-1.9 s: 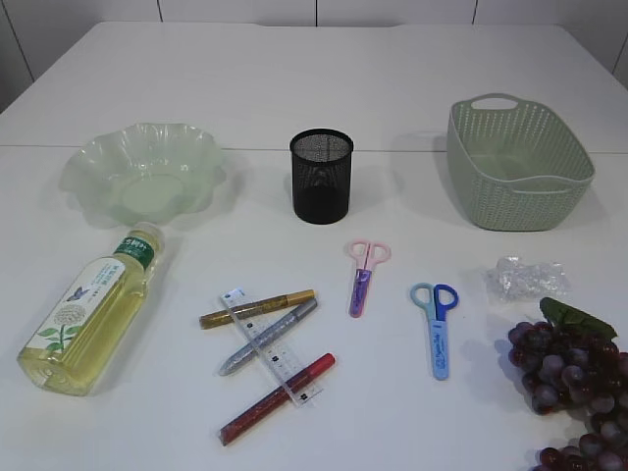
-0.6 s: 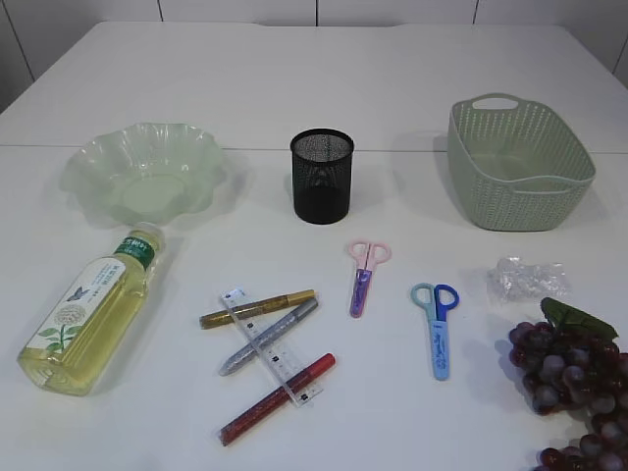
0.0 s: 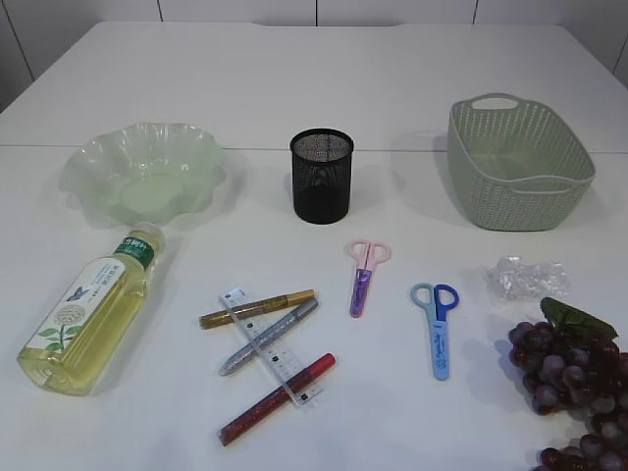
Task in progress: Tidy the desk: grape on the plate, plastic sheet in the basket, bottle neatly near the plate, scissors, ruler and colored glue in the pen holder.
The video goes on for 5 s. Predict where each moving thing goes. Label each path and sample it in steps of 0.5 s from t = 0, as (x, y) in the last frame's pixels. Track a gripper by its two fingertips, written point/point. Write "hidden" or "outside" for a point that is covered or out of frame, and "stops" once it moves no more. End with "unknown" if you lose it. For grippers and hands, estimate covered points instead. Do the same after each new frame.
bunch of purple grapes: (579, 387) (579, 387) (579, 387) (579, 387) (579, 386) (575, 381) (573, 377) (572, 377) (571, 375) (569, 372) (572, 365)
robot's right gripper: outside outside outside (618, 444)/outside (623, 433)/outside (607, 420)/outside (592, 426)/outside (579, 439)/outside (578, 434)/outside (598, 433)/(611, 432) (603, 404)/(615, 404)

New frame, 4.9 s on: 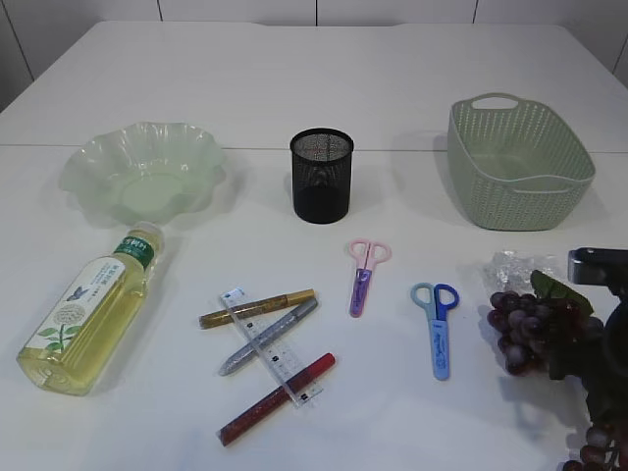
bunch of purple grapes: (565, 365) (605, 367) (606, 369) (613, 328) (551, 290) (505, 244) (483, 238) (471, 224) (474, 224) (477, 227) (477, 232)
robot's left gripper: outside outside outside outside outside outside/(12, 293) (90, 215)/(104, 234) (250, 222)/(268, 254) (361, 221)/(388, 259) (388, 202)/(422, 235) (394, 191)/(430, 220)
robot's right gripper: (600, 414)/(612, 414) (623, 369)/outside outside (618, 288)/outside (579, 246)/(590, 246) (495, 203)/(503, 202) (468, 194)/(474, 195) (465, 167)/(471, 168) (462, 175)/(468, 176) (460, 173)/(465, 175) (455, 171)/(460, 173)

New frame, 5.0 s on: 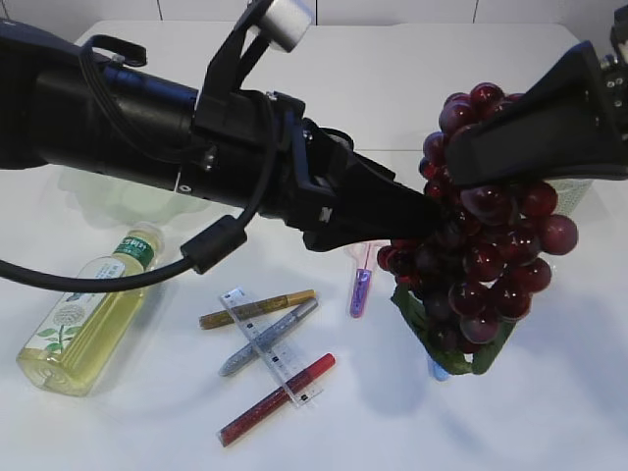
bunch of purple grapes: (477, 232) (478, 232) (490, 226) (500, 222) (505, 224) (500, 232) (494, 239) (491, 246) (491, 251) (491, 243) (475, 224)
robot's left gripper: (394, 191)/(430, 220) (445, 215)/(487, 248) (470, 211)/(504, 235) (495, 222)/(499, 224) (495, 237)/(498, 240) (494, 239)/(498, 241) (489, 246)/(492, 248) (486, 247)/(490, 249) (484, 244)/(487, 247) (485, 234)/(488, 236) (476, 227)/(479, 230)
robot's right gripper: (455, 171)/(460, 173) (454, 170)/(459, 172) (454, 167)/(459, 169) (455, 166)/(460, 168) (460, 154)/(465, 156) (462, 157)/(469, 159) (445, 135)/(474, 148) (453, 143)/(491, 155) (455, 142)/(493, 154) (458, 115)/(497, 128) (457, 81)/(494, 101)

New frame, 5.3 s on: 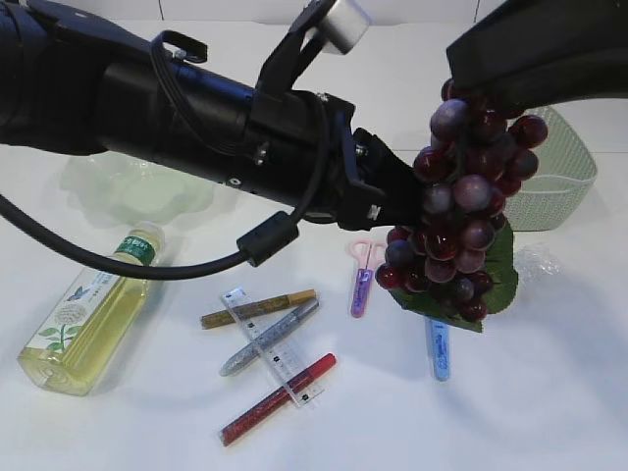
bunch of purple grapes: (458, 208) (467, 208) (460, 231) (421, 225) (359, 198) (284, 187) (227, 170) (169, 153) (141, 131) (119, 108) (118, 112)
robot's left gripper: (453, 211)/(456, 213) (452, 212)/(455, 214) (451, 212)/(454, 214) (438, 202)/(441, 204) (346, 148)/(349, 148) (275, 151)/(277, 151) (222, 140)/(224, 141) (161, 123)/(165, 124) (122, 72)/(126, 72) (81, 39)/(85, 39) (110, 70)/(114, 70)
robot's right gripper: (458, 70)/(495, 91) (456, 44)/(491, 72) outside/(500, 10) outside/(500, 26) (474, 22)/(514, 38) (468, 55)/(510, 65) (491, 91)/(539, 98) (518, 112)/(574, 117) (525, 116)/(581, 120) (526, 118)/(583, 121) (529, 125)/(585, 127)

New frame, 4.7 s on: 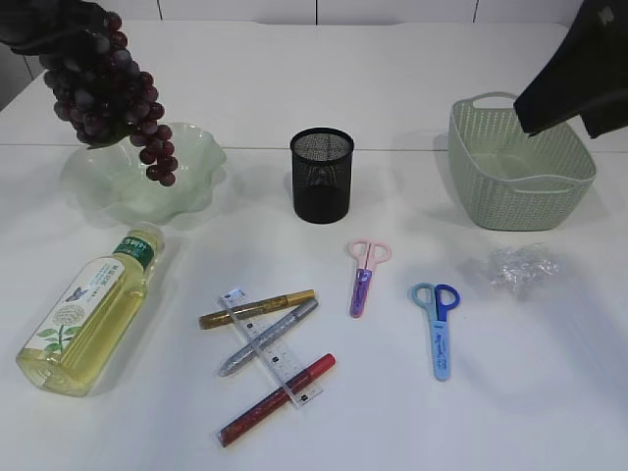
bunch of purple grapes: (110, 98) (125, 122) (136, 139) (143, 145) (147, 162) (148, 172) stops
robot's left gripper: (94, 56)/(98, 56) (121, 78)/(124, 78) (129, 105)/(133, 105) (129, 106)/(134, 106) (125, 111)/(148, 112) (121, 114)/(151, 115) (79, 82)/(113, 84) outside/(33, 43) outside/(0, 20) stops
robot's right gripper: (527, 119)/(583, 122) (531, 130)/(587, 132) (532, 132)/(587, 134) (532, 132)/(587, 134) (532, 132)/(587, 134) (532, 132)/(587, 134) (537, 134)/(593, 134) (591, 141)/outside (570, 192)/outside (517, 238)/(582, 243) (514, 238)/(574, 242)

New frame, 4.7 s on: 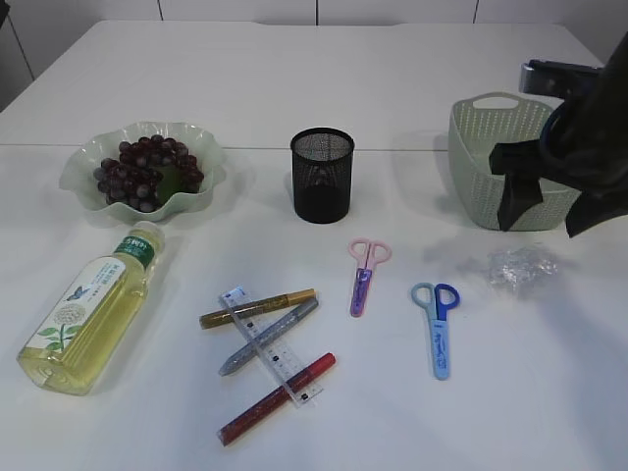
crumpled clear plastic sheet: (520, 268) (520, 268) (520, 268) (519, 271) (518, 273) (520, 276) (520, 279) (522, 283) (535, 277) (556, 233) (560, 131)
robot's left gripper: outside/(1, 18) outside/(2, 18) outside/(2, 18) outside/(3, 18) outside/(7, 17) outside/(6, 17) outside/(6, 17) outside/(9, 16) outside/(10, 15) outside/(16, 13) outside/(18, 13)
robot's right gripper: (504, 221)/(566, 226) (505, 240)/(562, 244) (488, 248)/(541, 251) (484, 258)/(535, 257) (480, 265)/(531, 264) (485, 274)/(536, 273) (485, 274)/(536, 273) (500, 280)/(519, 279) (521, 275)/(528, 275) (550, 240)/(557, 240) (564, 93)/(571, 93)

